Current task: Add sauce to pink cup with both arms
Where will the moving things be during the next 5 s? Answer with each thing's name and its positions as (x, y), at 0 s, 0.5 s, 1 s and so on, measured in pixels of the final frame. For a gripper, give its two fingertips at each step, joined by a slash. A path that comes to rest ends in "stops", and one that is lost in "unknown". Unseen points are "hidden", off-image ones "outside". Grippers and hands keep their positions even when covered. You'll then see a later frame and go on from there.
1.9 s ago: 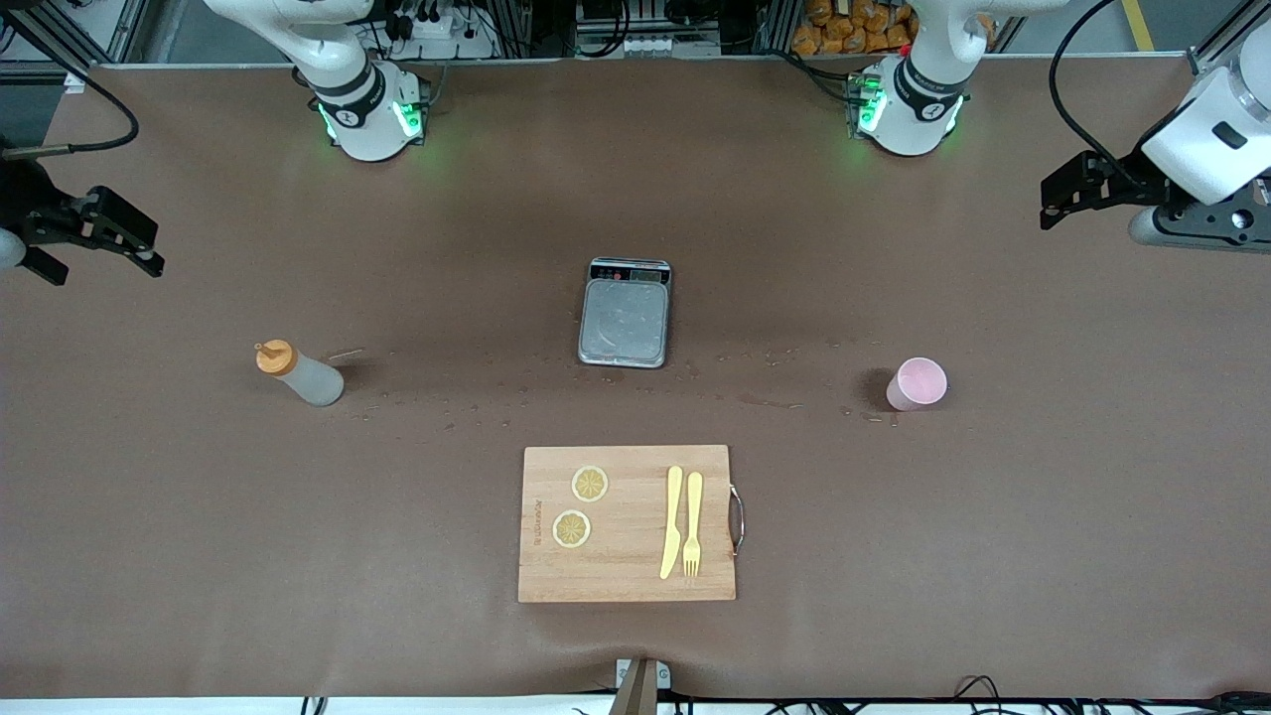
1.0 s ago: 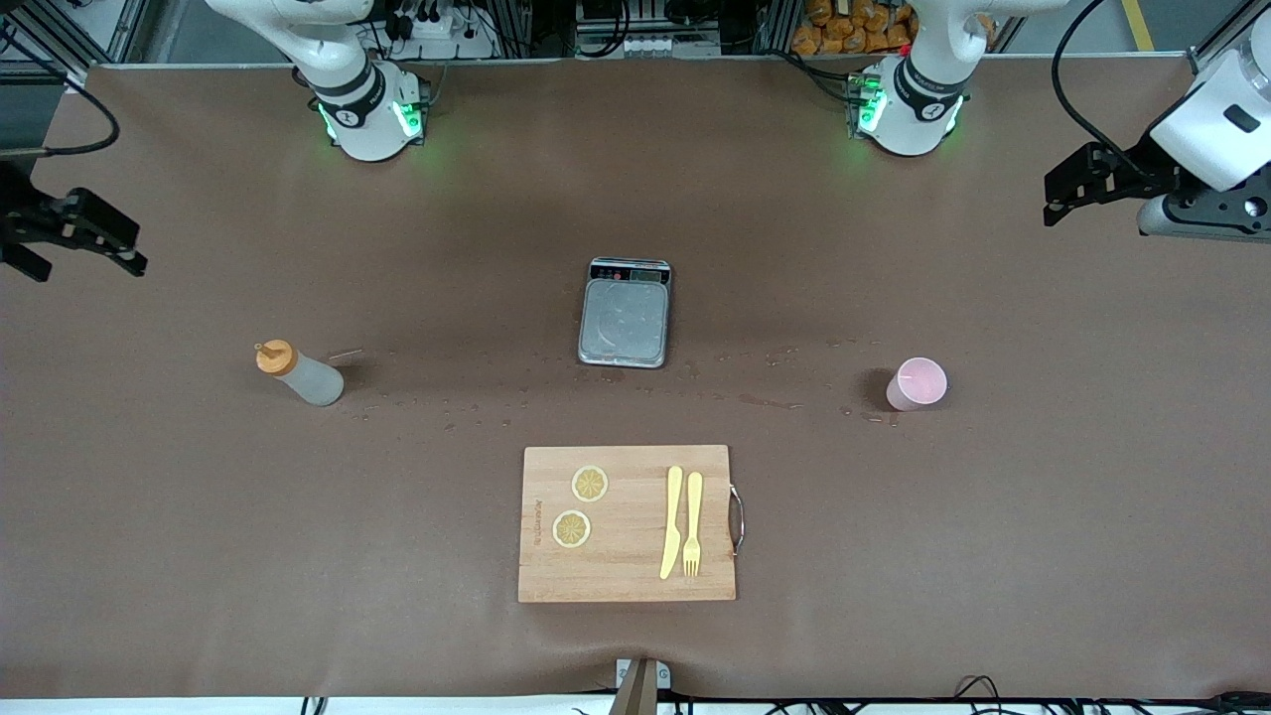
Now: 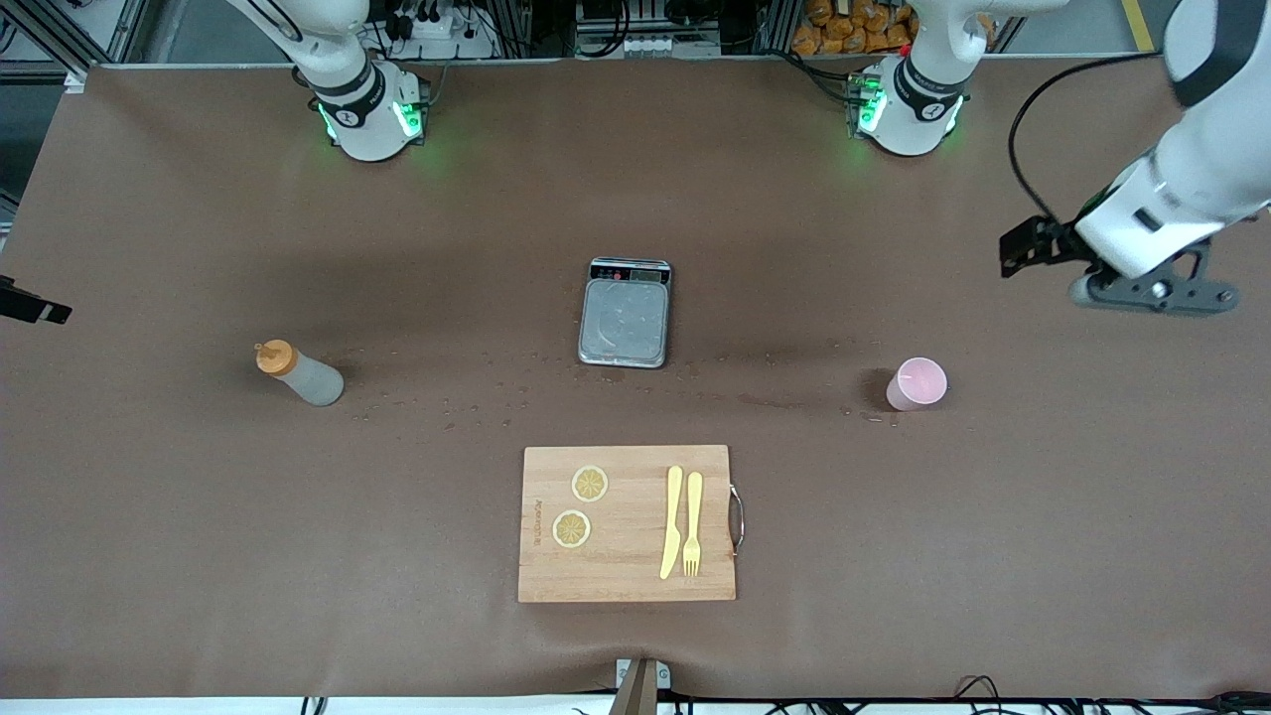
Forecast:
pink cup: (916, 385) (916, 385) (916, 385) (916, 385) (916, 385) (920, 389) (930, 381) (846, 346) hidden hidden hidden
robot's left gripper: (1006, 272)/(1083, 279) (950, 328)/(1014, 335) (930, 369)/(986, 377) (923, 378)/(977, 387) (928, 383)/(946, 387) (939, 393)/(941, 393) (962, 386)/(964, 386) (848, 340)/(851, 340) (716, 293)/(718, 293) (652, 288)/(654, 287) (629, 286)/(631, 286)
robot's right gripper: (11, 288)/(65, 315) (82, 294)/(111, 333) (148, 311)/(166, 356) (200, 327)/(208, 377) (237, 336)/(240, 388) (260, 342)/(262, 393) (277, 348)/(279, 398) (298, 352)/(303, 402) (306, 359)/(308, 393) (308, 366)/(309, 388) (303, 374)/(305, 396)

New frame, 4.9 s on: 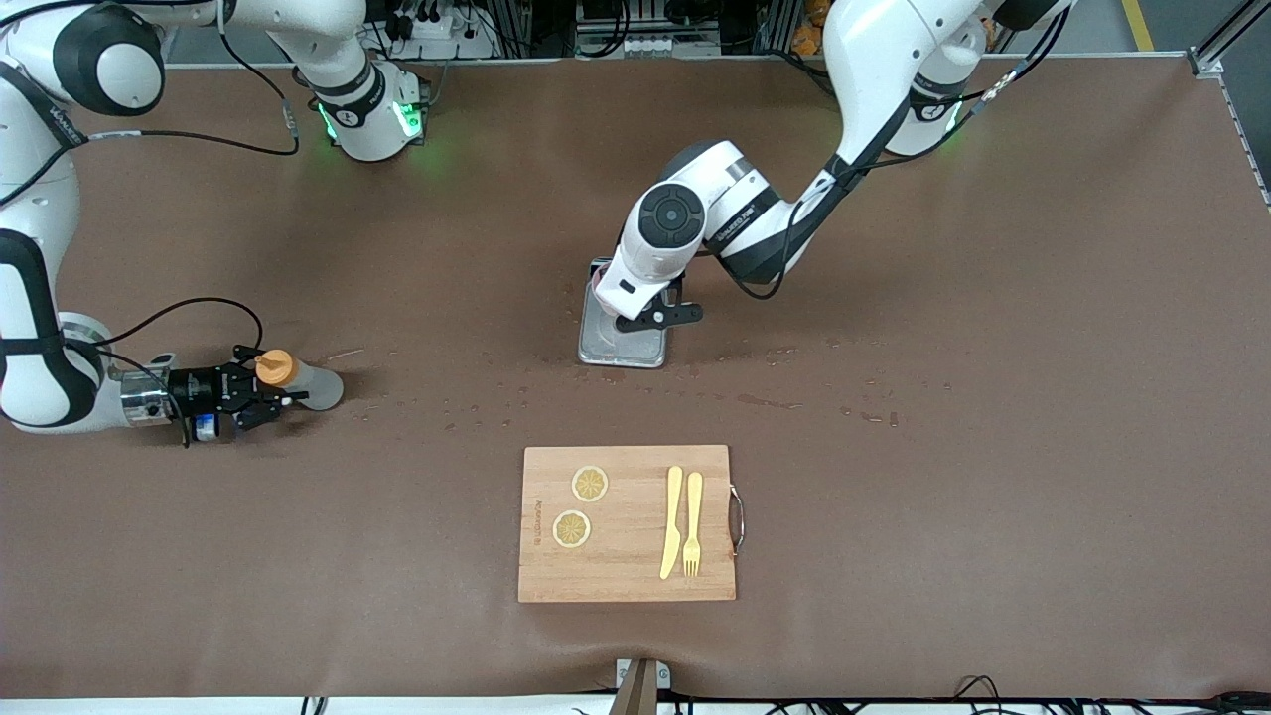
sauce bottle with orange cap: (302, 379) (301, 391) (315, 391) (337, 384) (398, 364) (459, 344) (475, 325) (484, 306) (501, 301) (513, 304) (492, 303)
robot's left gripper: (634, 284)/(635, 284) (615, 313)/(632, 310) (634, 333)/(688, 325) (711, 335)/(774, 330) (787, 332)/(856, 331) (897, 298)/(973, 305) (995, 263)/(1077, 273) (1043, 252)/(1130, 250) (1046, 251)/(1134, 249) (1060, 244)/(1149, 240) (1056, 243)/(1143, 240)
robot's right gripper: (305, 370)/(306, 393) (303, 383)/(306, 404) (316, 382)/(321, 404) (333, 376)/(339, 399) (387, 352)/(393, 376) (444, 335)/(447, 359) (481, 298)/(480, 322) (477, 276)/(474, 300) (473, 280)/(469, 302) (482, 282)/(478, 304) (487, 279)/(484, 301)

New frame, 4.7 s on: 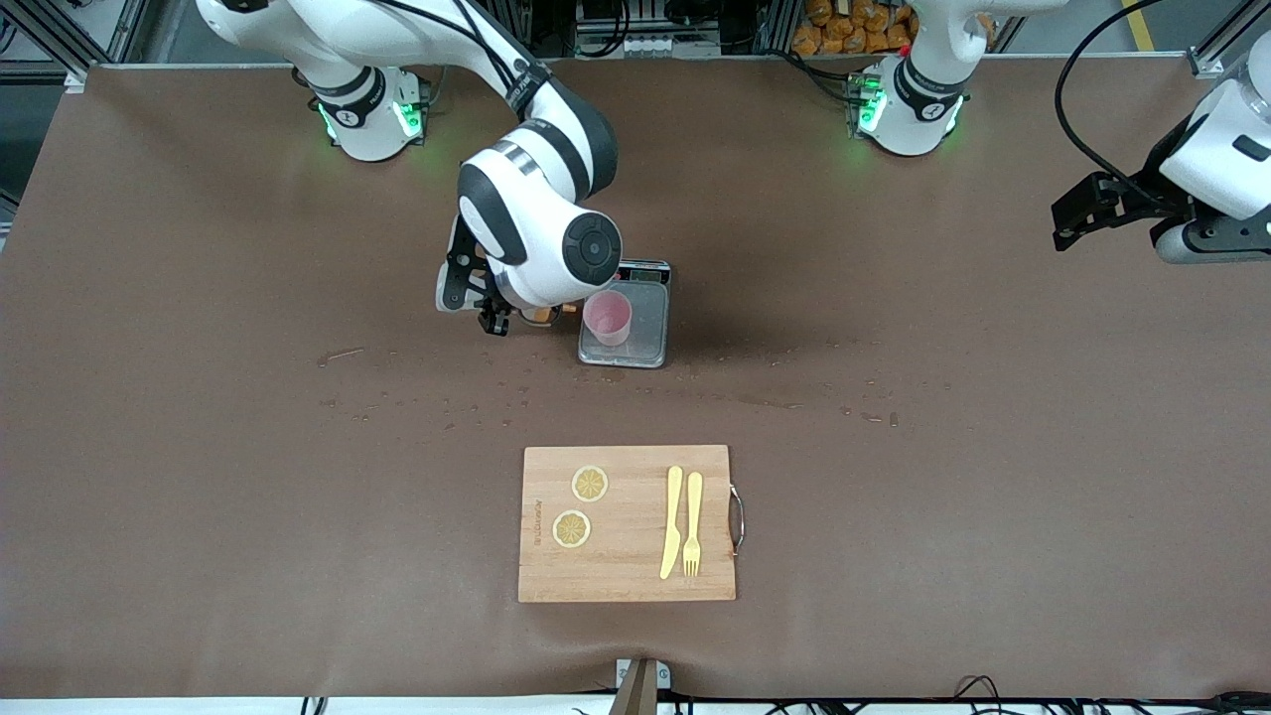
sauce bottle with orange cap: (514, 304) (472, 302) (430, 301) (378, 308) (308, 329) (241, 350) (267, 356) (289, 362) stops
robot's right gripper: (483, 281)/(479, 303) (486, 280)/(484, 302) (427, 281)/(425, 306) (356, 294)/(357, 321) (272, 310)/(276, 337) (243, 338)/(248, 362) (269, 352)/(274, 374) (292, 352)/(295, 372) (287, 347)/(296, 388) (230, 353)/(239, 404) (157, 346)/(173, 401)

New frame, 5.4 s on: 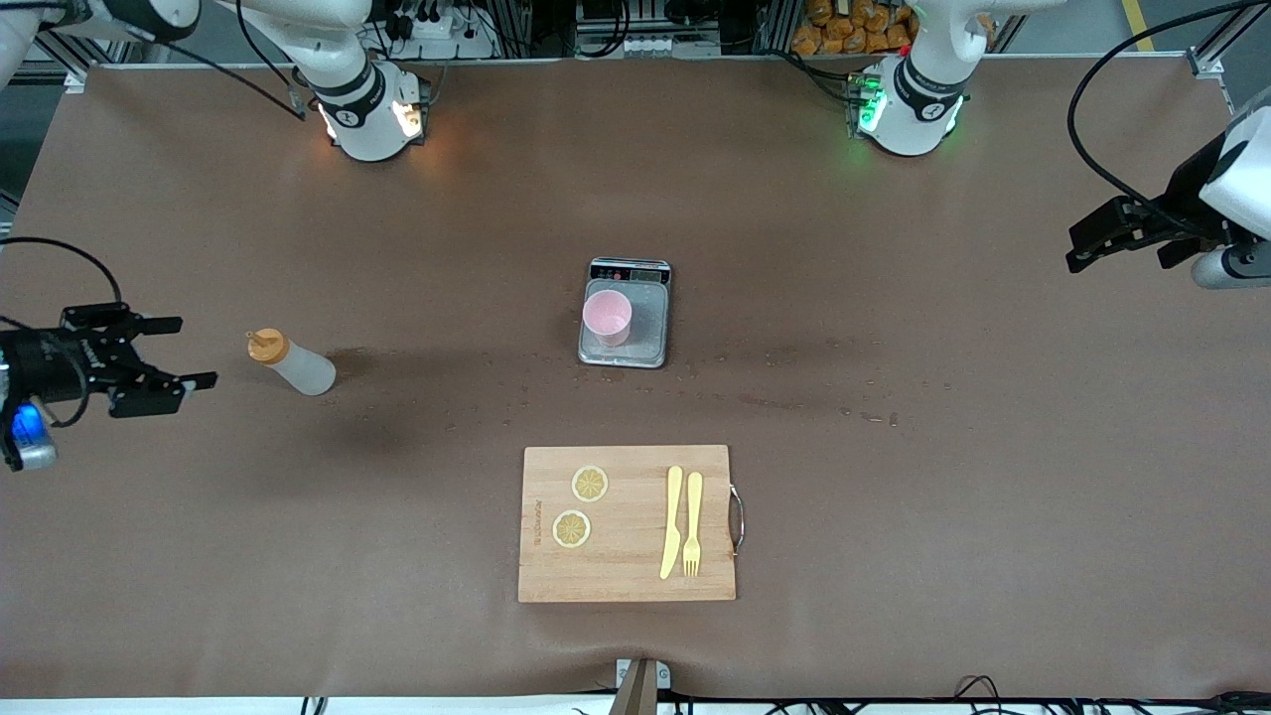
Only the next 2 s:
robot's right gripper: (183, 325)/(216, 376) (187, 281)/(232, 325) (66, 250)/(133, 262) (5, 274)/(84, 272) (15, 304)/(109, 292)

